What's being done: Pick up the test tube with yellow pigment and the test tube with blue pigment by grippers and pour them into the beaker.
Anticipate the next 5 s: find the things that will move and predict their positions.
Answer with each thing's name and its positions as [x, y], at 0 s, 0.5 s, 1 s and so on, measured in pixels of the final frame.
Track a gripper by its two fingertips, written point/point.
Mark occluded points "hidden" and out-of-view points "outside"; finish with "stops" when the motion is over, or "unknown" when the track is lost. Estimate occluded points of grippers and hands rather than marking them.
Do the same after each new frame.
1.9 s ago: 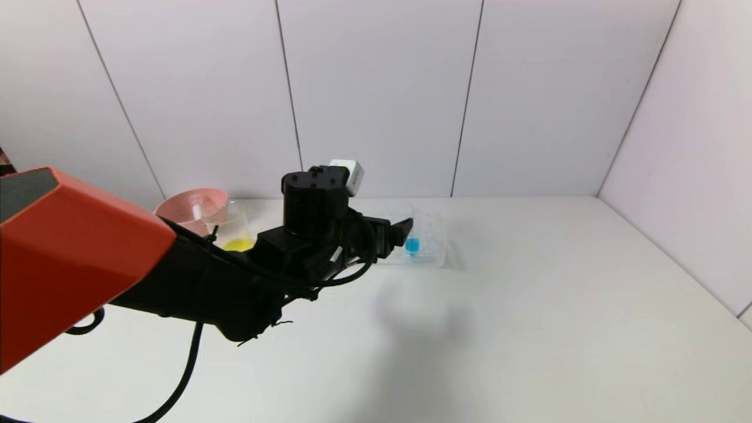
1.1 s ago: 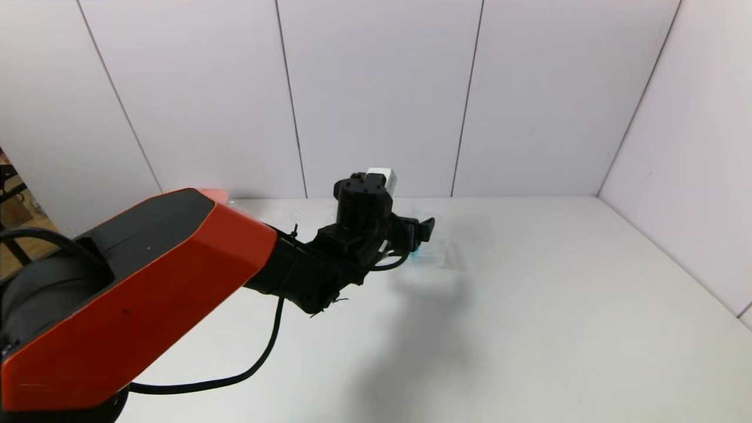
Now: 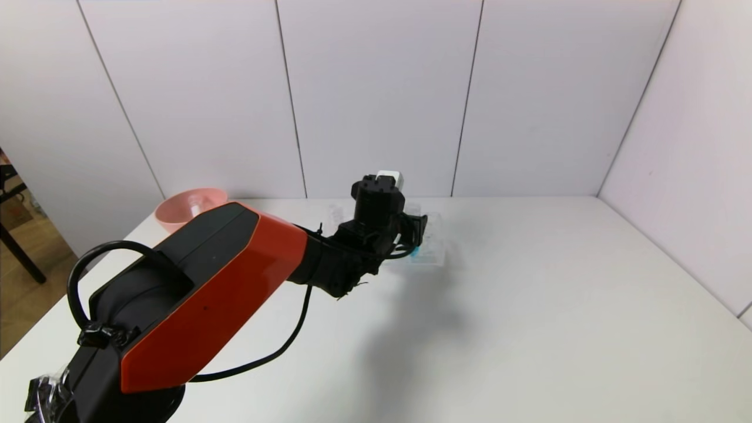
test tube with blue pigment: [414, 231] [411, 226] [408, 217] [405, 199] [392, 173] [331, 144] [248, 138] [198, 146] [169, 155] [165, 160] [161, 165]
robot's left gripper: [394, 207]/[427, 211] [404, 206]/[415, 208] [405, 195]/[417, 197] [410, 182]/[423, 184] [400, 156]/[414, 158] [329, 122]/[343, 123] [238, 118]/[252, 117] [184, 124]/[198, 123] [156, 139]/[170, 138] [153, 141]/[167, 139] [149, 149]/[163, 148]

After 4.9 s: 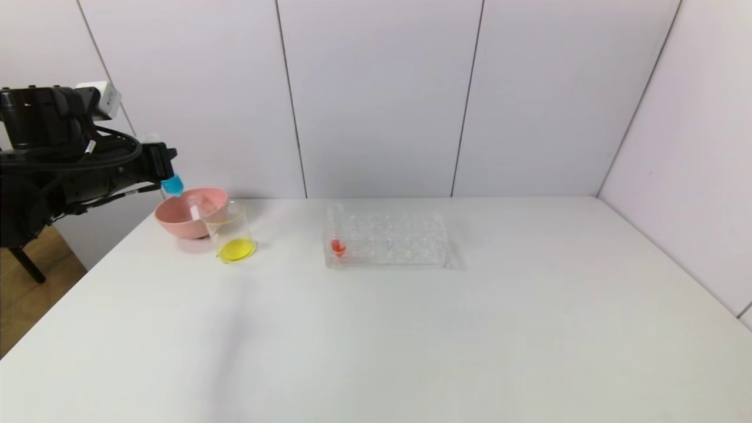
test tube with blue pigment: [163, 165] [148, 170] [147, 160] [148, 162] [149, 165] [151, 167] [156, 171] [162, 174] [169, 174] [175, 178] [179, 181]
robot's left gripper: [151, 146]/[164, 145] [144, 153]/[157, 154] [148, 139]/[159, 145] [148, 138]/[155, 148] [156, 148]/[160, 159] [157, 157]/[160, 168] [161, 166]/[163, 177] [168, 167]/[169, 179] [171, 167]/[172, 179] [181, 172]/[181, 183] [185, 174]/[184, 186]

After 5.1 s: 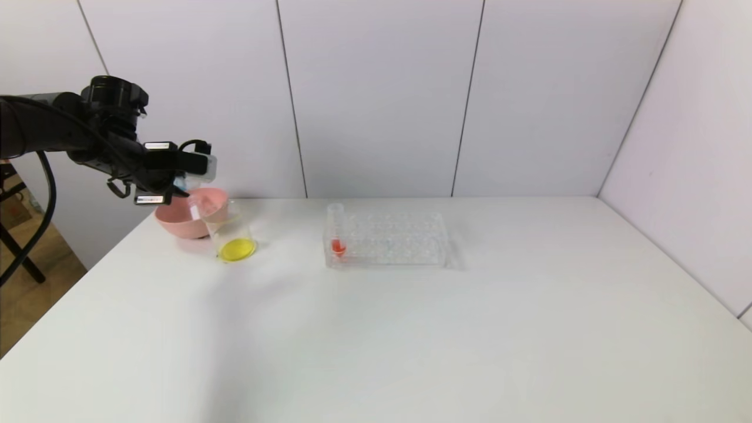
test tube with blue pigment: [180, 182] [184, 184] [187, 188] [189, 191] [190, 194] [190, 196] [190, 196] [193, 198] [196, 197] stops
robot's left gripper: [184, 174]/[183, 186] [186, 175]/[185, 187] [186, 178]/[185, 189] [187, 183]/[186, 194] [188, 186]/[186, 197] [186, 190]/[184, 201] [185, 190]/[183, 201] [182, 190]/[180, 202] [184, 191]/[182, 202] [185, 183]/[182, 194] [186, 183]/[183, 194]

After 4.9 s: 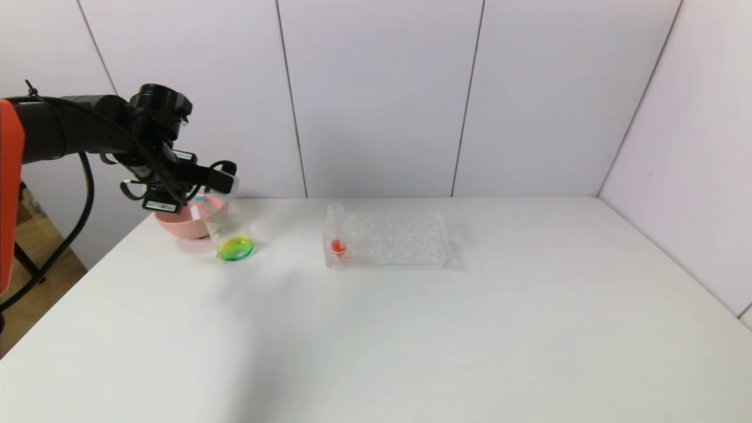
test tube with blue pigment: [200, 195] [202, 193] [202, 193] [203, 193] [199, 170] [160, 148] [155, 157] [172, 186] [187, 209] stops
robot's left gripper: [186, 183]/[183, 194] [186, 182]/[183, 193] [186, 179]/[183, 190] [185, 179]/[181, 190] [190, 171]/[191, 182] [154, 133]/[167, 138] [140, 127]/[152, 129] [159, 145]/[171, 147] [154, 145]/[186, 150] [131, 119]/[181, 127] [28, 17]/[102, 34]

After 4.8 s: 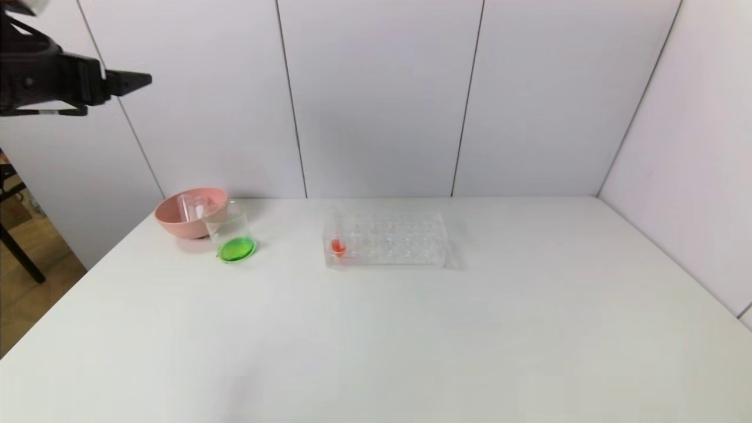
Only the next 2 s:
robot's left gripper: [83, 66]/[147, 78] outside outside outside outside

